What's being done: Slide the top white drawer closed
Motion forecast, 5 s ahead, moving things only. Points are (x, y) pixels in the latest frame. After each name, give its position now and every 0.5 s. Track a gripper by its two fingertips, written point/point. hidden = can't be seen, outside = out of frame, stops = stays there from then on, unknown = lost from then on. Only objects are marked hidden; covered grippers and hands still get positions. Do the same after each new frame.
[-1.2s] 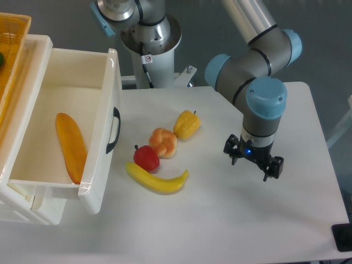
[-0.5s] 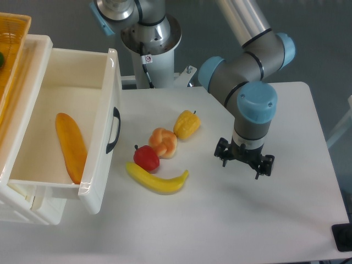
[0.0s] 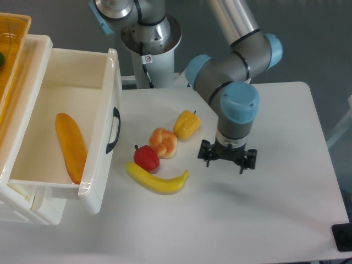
white drawer with black handle: (71, 128) (71, 128) (71, 128) (71, 128) (71, 128) (59, 127) (45, 127) (30, 125) (20, 124) (15, 125) (14, 125)
long orange bread loaf: (71, 147) (71, 147) (71, 147) (71, 147) (71, 147) (57, 147) (41, 147) (25, 146) (18, 146) hidden hidden
gripper: (241, 170)/(210, 164) (201, 165)/(194, 164) (151, 133)/(150, 133) (132, 134)/(132, 133) (121, 135)/(121, 135) (106, 135)/(105, 135) (92, 131)/(92, 131) (76, 127)/(75, 127) (66, 129)/(65, 128) (59, 135)/(58, 134) (67, 140)/(55, 135)

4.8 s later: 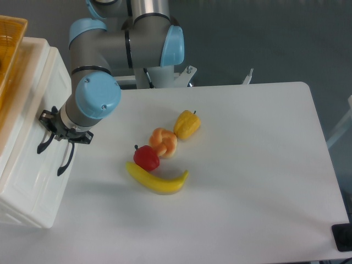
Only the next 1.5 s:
gripper: (58, 137)/(57, 137) (103, 145)/(70, 132) (172, 152)/(139, 146) (251, 159)/(218, 155)

